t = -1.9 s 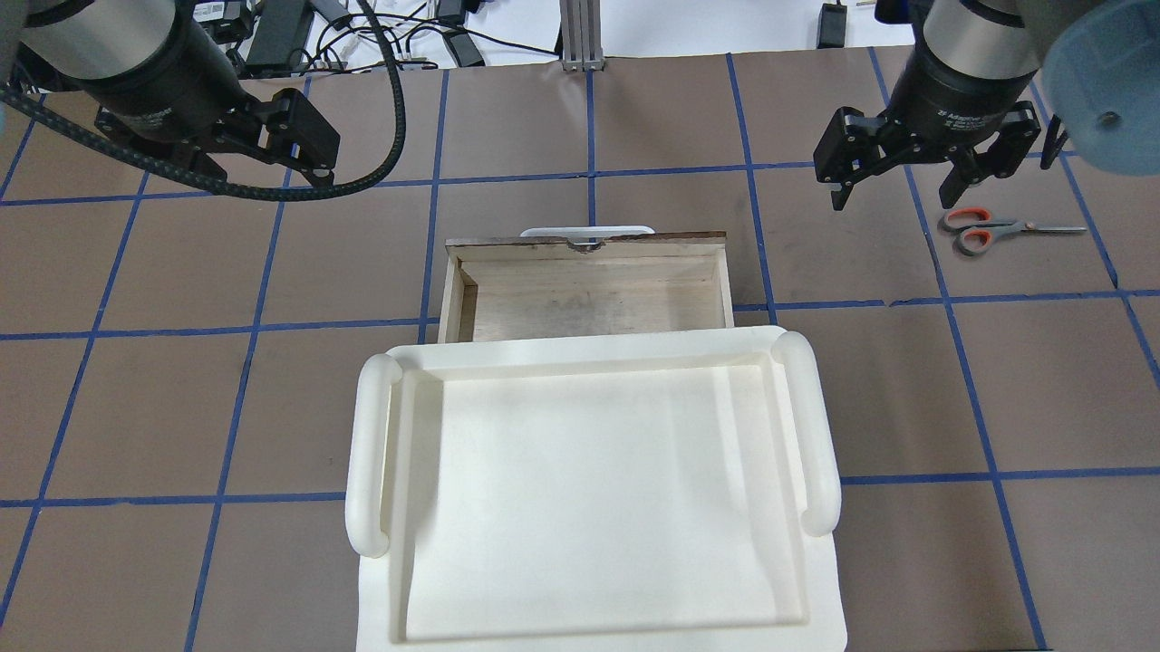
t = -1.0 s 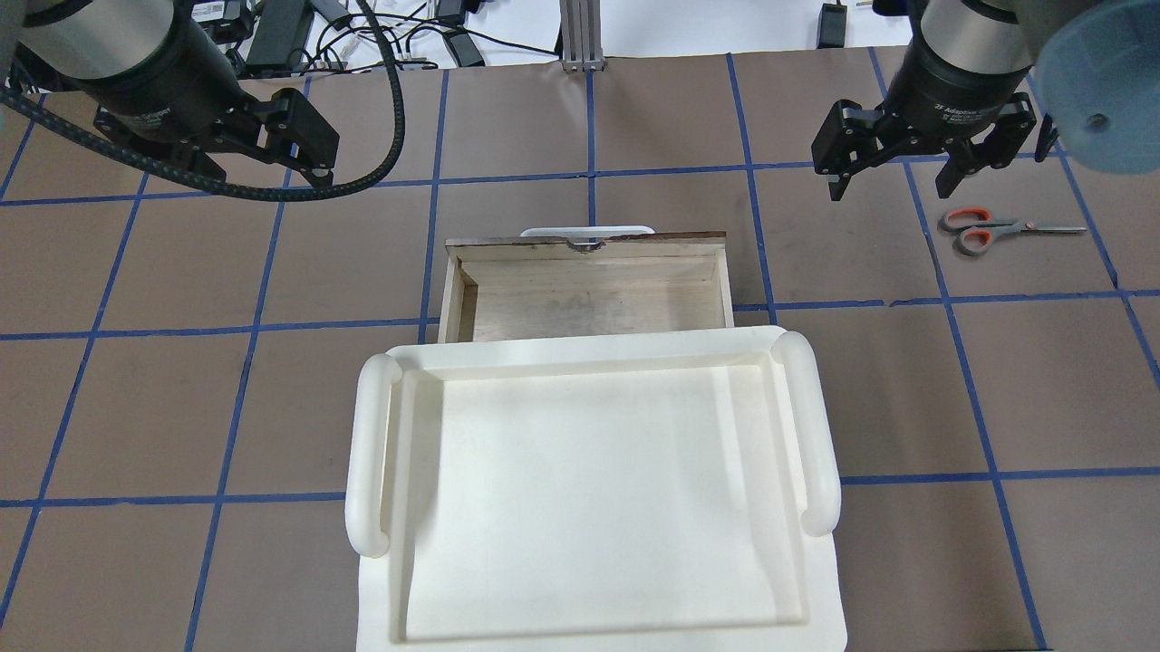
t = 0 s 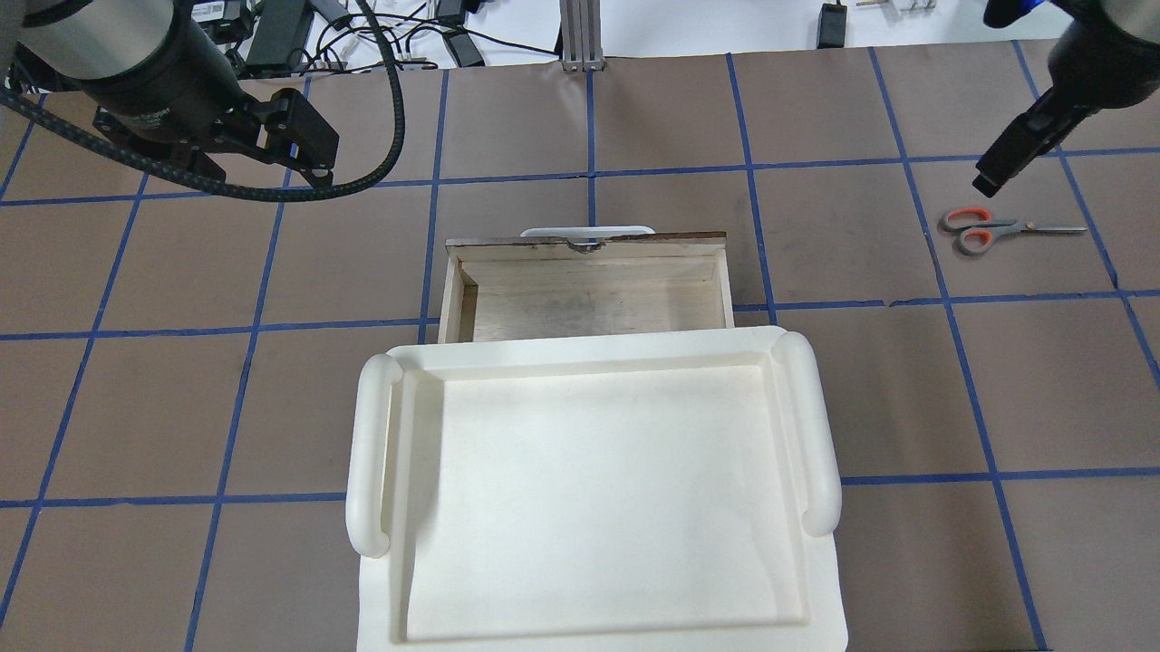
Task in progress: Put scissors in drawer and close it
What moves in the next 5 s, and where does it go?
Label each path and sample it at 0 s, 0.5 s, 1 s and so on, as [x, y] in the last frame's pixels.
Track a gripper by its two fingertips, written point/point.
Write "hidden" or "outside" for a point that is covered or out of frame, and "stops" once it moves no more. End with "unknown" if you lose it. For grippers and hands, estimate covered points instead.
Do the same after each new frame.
robot's right gripper: [981, 186]/[1045, 139] [1061, 188]/[1099, 133] [1098, 212]/[1111, 153] [1079, 236]/[1079, 180] [1062, 256]/[1051, 202] [1054, 256]/[1041, 205] [1049, 244]/[1037, 193] [1033, 245]/[1019, 195] [1027, 251]/[1013, 203] stops

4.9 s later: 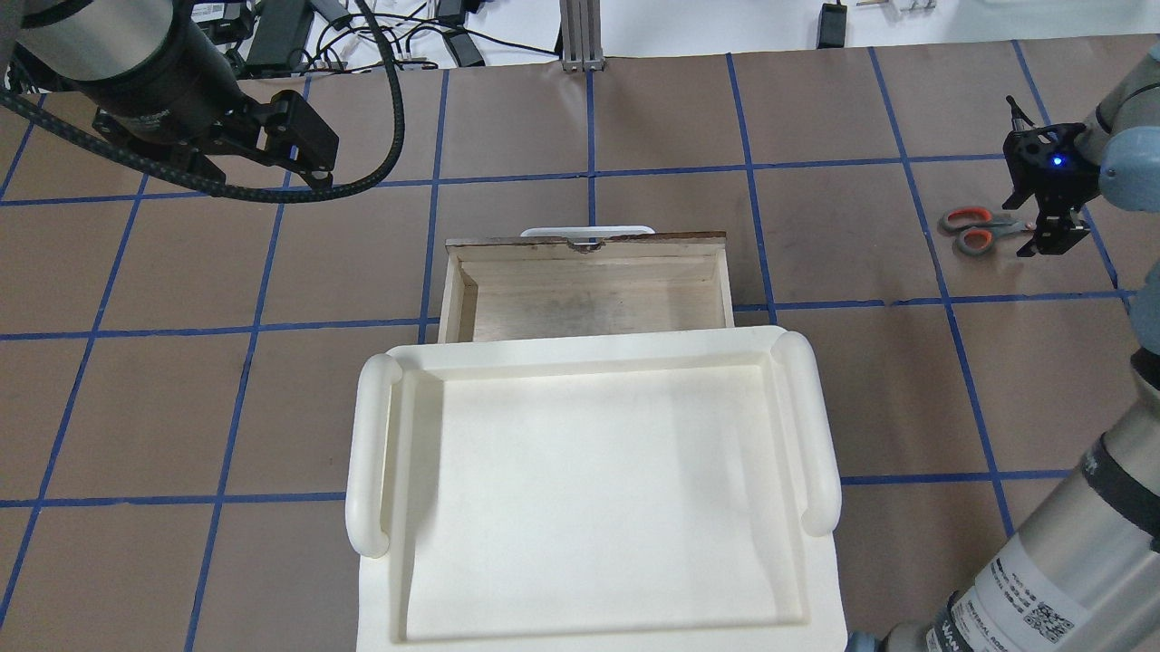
orange and gray scissors: [1006, 228] [1009, 234] [1011, 237] [999, 198] [987, 160] [904, 150] [772, 169] [675, 223] [621, 261] [609, 284] [604, 308]
robot's right gripper: [1024, 251]/[1011, 208] [1022, 256]/[1009, 213] [1021, 246]/[1015, 229] [1034, 218]/[1028, 200] [1018, 163]/[1012, 142] [915, 147]/[910, 124] [772, 180]/[769, 155] [677, 233]/[674, 209] [621, 275]/[620, 251] [613, 294]/[611, 272] [607, 306]/[605, 283]

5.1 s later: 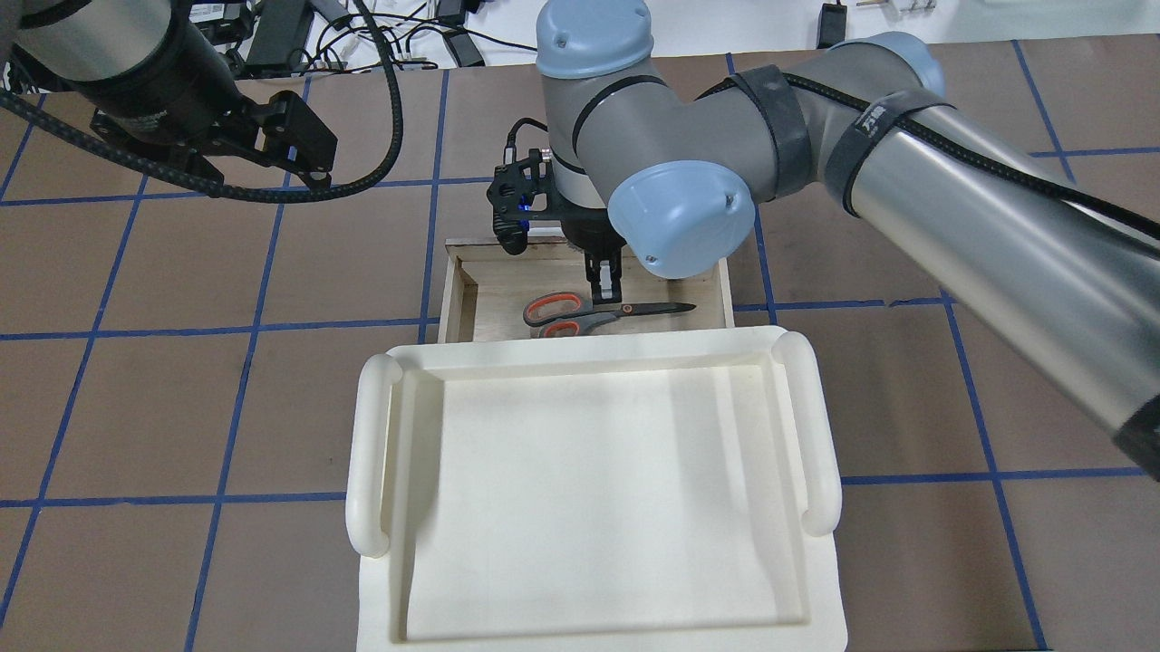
robot's left gripper: [223, 192]/[323, 190] [223, 191]/[323, 190] [223, 192]/[323, 190] [223, 192]/[323, 190] [223, 192]/[323, 190] [223, 192]/[323, 190] [223, 192]/[323, 190] [223, 192]/[323, 191] [235, 180]/[332, 177] [306, 118]/[395, 109] [438, 131]/[514, 123]
robot's right gripper: [606, 309]/[604, 284] [606, 307]/[610, 240] [687, 233]/[732, 178] [791, 166]/[873, 149] [855, 143]/[947, 140] [840, 142]/[936, 143] [828, 157]/[923, 156] stops

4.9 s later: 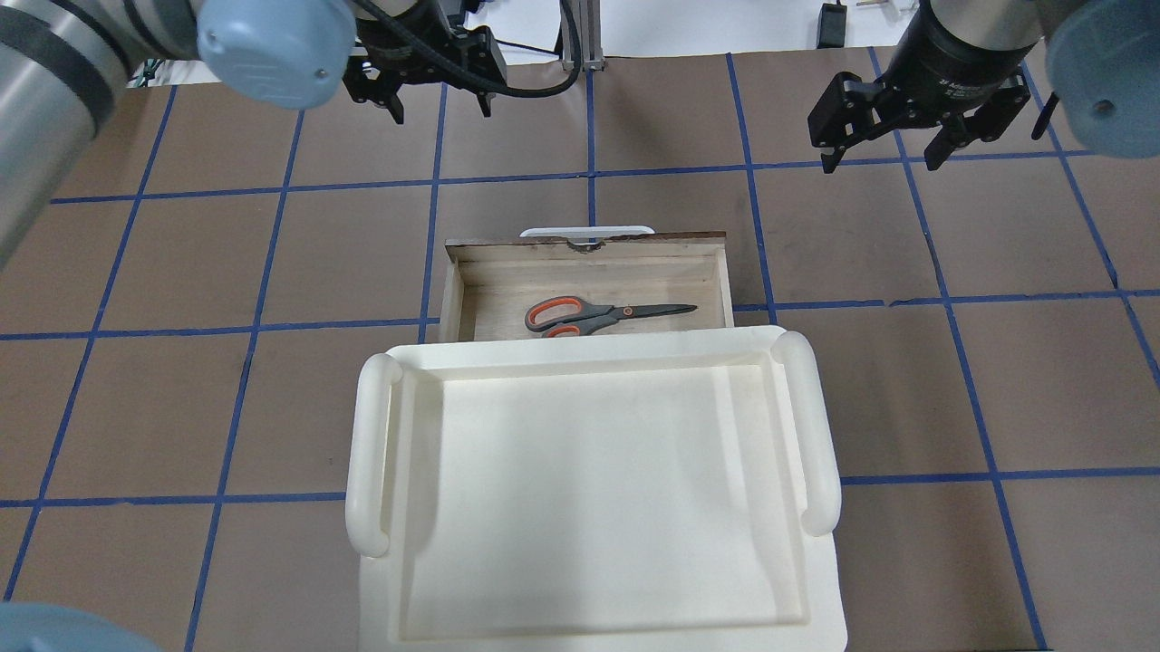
wooden drawer with white handle: [587, 301] [587, 301] [587, 301] [587, 302] [587, 321] [586, 343] [585, 358] hidden hidden hidden hidden
robot's left gripper: [404, 119]/[484, 111] [496, 163]/[567, 155] [529, 197]/[596, 191] [537, 224]/[605, 220] [534, 243]/[605, 238] [524, 277]/[598, 273] [516, 296]/[591, 293] [517, 326]/[596, 323] [519, 365]/[601, 362] [529, 368]/[612, 359] [516, 275]/[597, 261]

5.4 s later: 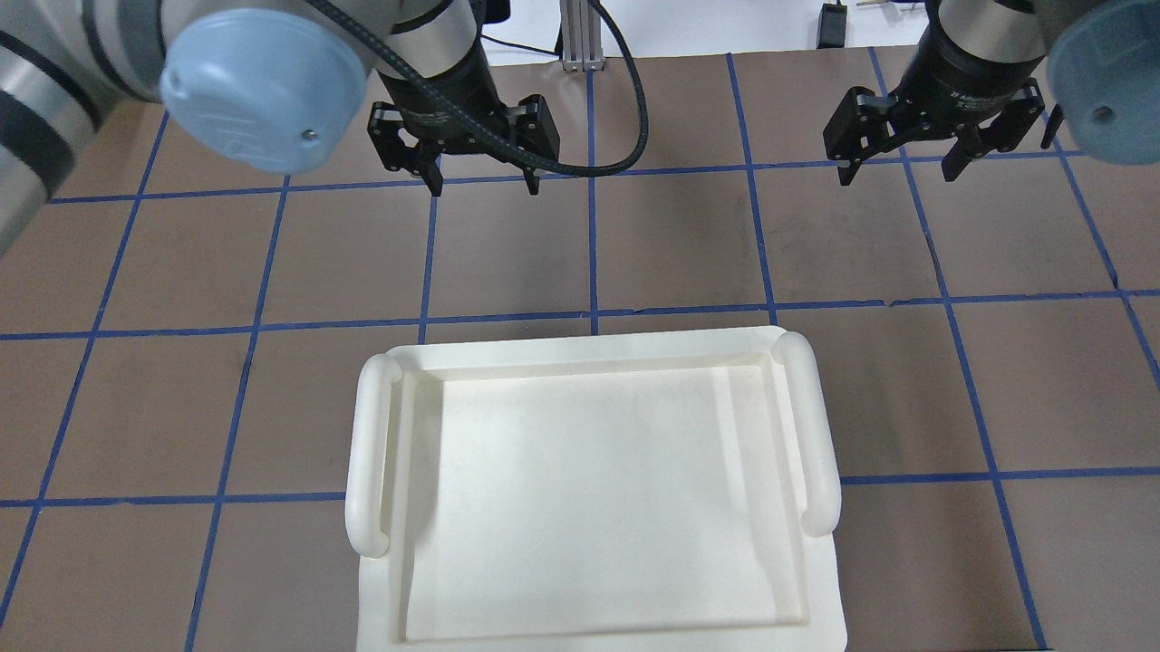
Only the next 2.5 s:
robot's left gripper: [441, 190]/[529, 186] [317, 171]/[414, 166] [271, 205]/[371, 196] [260, 188]/[357, 184] [264, 203]/[360, 199] [267, 210]/[363, 206]

